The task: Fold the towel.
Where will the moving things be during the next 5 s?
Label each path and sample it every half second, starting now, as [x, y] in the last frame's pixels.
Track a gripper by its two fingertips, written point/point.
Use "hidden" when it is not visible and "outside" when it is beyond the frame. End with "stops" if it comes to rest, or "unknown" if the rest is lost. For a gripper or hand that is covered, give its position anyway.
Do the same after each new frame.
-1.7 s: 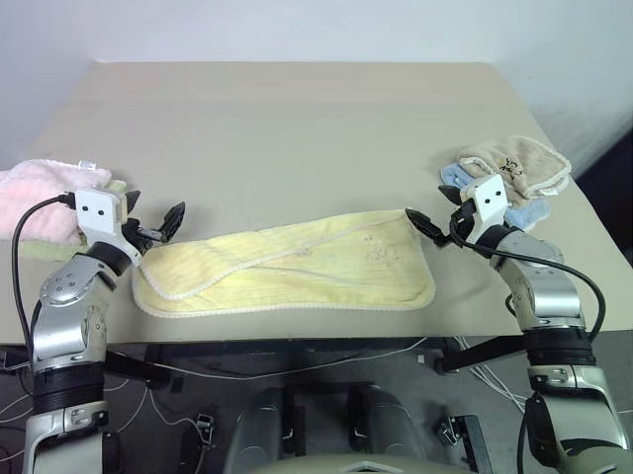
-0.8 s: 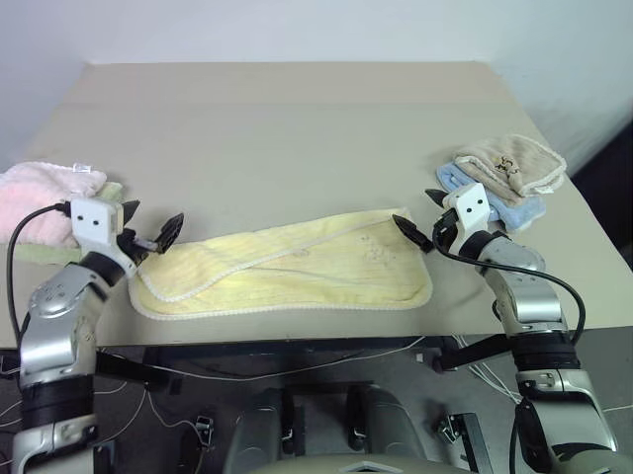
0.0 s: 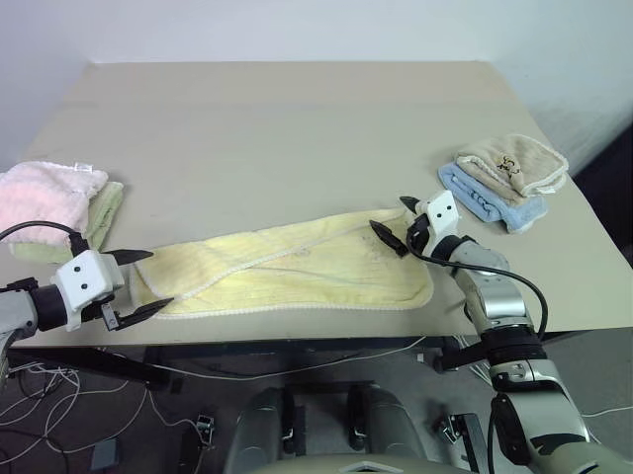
yellow towel: [293, 267] [293, 267] [293, 267] [293, 267] [293, 266] [293, 232] [293, 220] [295, 237] [291, 234] stops
left gripper: [153, 254]/[174, 298] [168, 261]/[179, 293] [174, 268]/[180, 286] [173, 271]/[178, 279] [174, 269]/[180, 276] [155, 196]/[161, 202] [138, 188]/[146, 194] [130, 254]/[141, 262] [141, 237]/[150, 242] [147, 219]/[164, 233] [128, 204]/[165, 231]
right gripper: [370, 220]/[400, 198] [372, 221]/[403, 198] [379, 224]/[406, 195] [387, 224]/[403, 191] [393, 217]/[395, 200] [412, 174]/[411, 167] [432, 179]/[432, 172] [447, 233]/[448, 226] [426, 212]/[428, 206] [409, 192]/[417, 174] [425, 196]/[451, 167]

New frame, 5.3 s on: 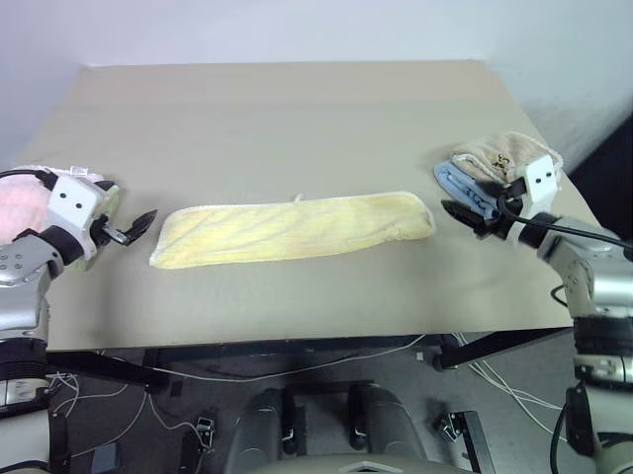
yellow towel: [291, 230] [291, 230] [291, 230] [298, 229] [321, 224] [305, 227] [302, 227] [299, 228] [301, 227] [300, 226] [270, 214]
left gripper: [115, 183]/[157, 209] [235, 209]/[259, 247] [251, 218]/[273, 256] [249, 221]/[272, 259] [246, 225]/[270, 262] [247, 236]/[272, 271] [231, 255]/[262, 270] [230, 262]/[244, 252] [220, 246]/[227, 230] [206, 239]/[209, 230] [170, 176]/[175, 172]
right gripper: [441, 201]/[477, 182] [409, 235]/[415, 245] [407, 205]/[417, 235] [421, 211]/[424, 218] [411, 184]/[415, 190] [341, 231]/[354, 223] [344, 209]/[354, 198] [340, 219]/[344, 215] [349, 202]/[352, 198] [361, 182]/[364, 177] [372, 181]/[375, 177]

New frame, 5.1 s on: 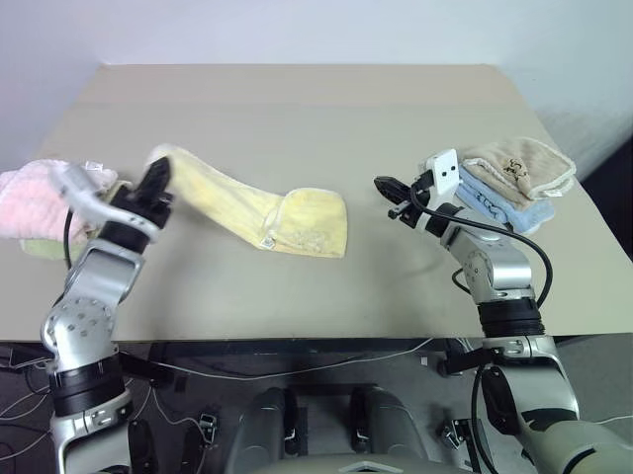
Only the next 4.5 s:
yellow towel: [263, 211] [292, 217] [303, 223] [303, 224] [300, 226] [299, 226] [296, 225] [326, 203] [448, 151] [503, 155]
left gripper: [161, 160]/[167, 157] [278, 191]/[290, 198] [294, 212]/[312, 225] [255, 198]/[270, 205] [242, 204]/[248, 205] [185, 219]/[191, 220] [191, 222]/[196, 223] [200, 226]/[205, 227] [213, 227]/[218, 228] [226, 226]/[231, 228]
right gripper: [374, 182]/[377, 178] [382, 186]/[384, 182] [369, 190]/[372, 185] [337, 202]/[340, 198] [325, 223]/[328, 221] [332, 222]/[337, 228] [306, 225]/[314, 233] [343, 197]/[347, 202] [460, 148]/[463, 154] [510, 160]/[513, 167]

